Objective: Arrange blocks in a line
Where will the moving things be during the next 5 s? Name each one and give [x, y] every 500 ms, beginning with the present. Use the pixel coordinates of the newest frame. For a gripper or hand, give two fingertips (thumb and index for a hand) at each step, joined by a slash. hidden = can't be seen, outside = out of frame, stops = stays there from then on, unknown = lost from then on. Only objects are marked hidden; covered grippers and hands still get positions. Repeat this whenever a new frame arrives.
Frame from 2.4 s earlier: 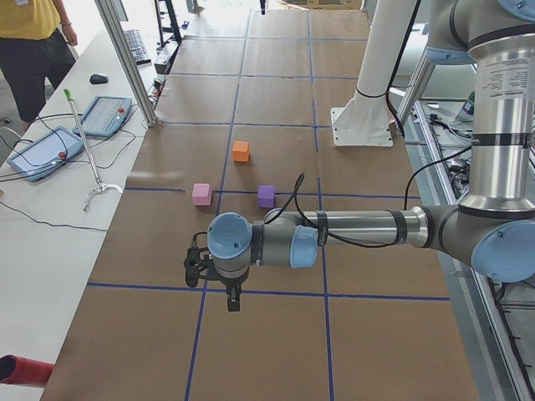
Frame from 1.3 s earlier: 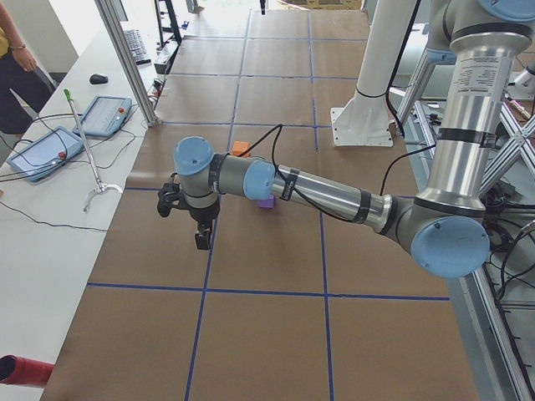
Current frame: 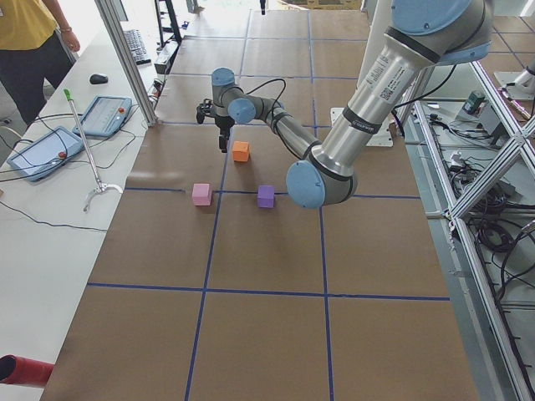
orange block: [241, 151] [241, 151] [241, 151] [240, 150] [236, 145] [232, 150] [229, 169] [228, 186] [230, 192] stops
left gripper: [223, 153]/[224, 147] [228, 155]/[229, 149] [234, 157]/[235, 151] [236, 157]/[237, 151] [232, 152]/[232, 146] [228, 157]/[229, 151] [226, 177]/[226, 170] [224, 193]/[225, 186] [225, 199]/[226, 192] [227, 202]/[227, 195] [228, 204]/[229, 195]

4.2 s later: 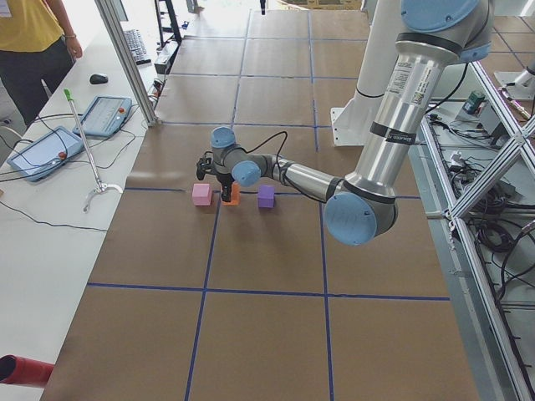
left gripper: [226, 201]/[227, 195] [227, 203]/[228, 195] [228, 204]/[229, 195] [224, 202]/[225, 194] [210, 223]/[212, 215] [194, 252]/[196, 243] [177, 280]/[180, 270] [183, 293]/[186, 283] [195, 302]/[197, 292] [203, 306]/[206, 296] [207, 301]/[208, 291]
hand on the right: [72, 55]/[76, 58] [72, 55]/[76, 58] [73, 55]/[77, 58] [73, 53]/[78, 56] [66, 57]/[71, 60] [55, 62]/[60, 65] [45, 67]/[50, 71] [39, 67]/[45, 70] [35, 65]/[43, 68] [34, 63]/[43, 67] [37, 62]/[48, 67]

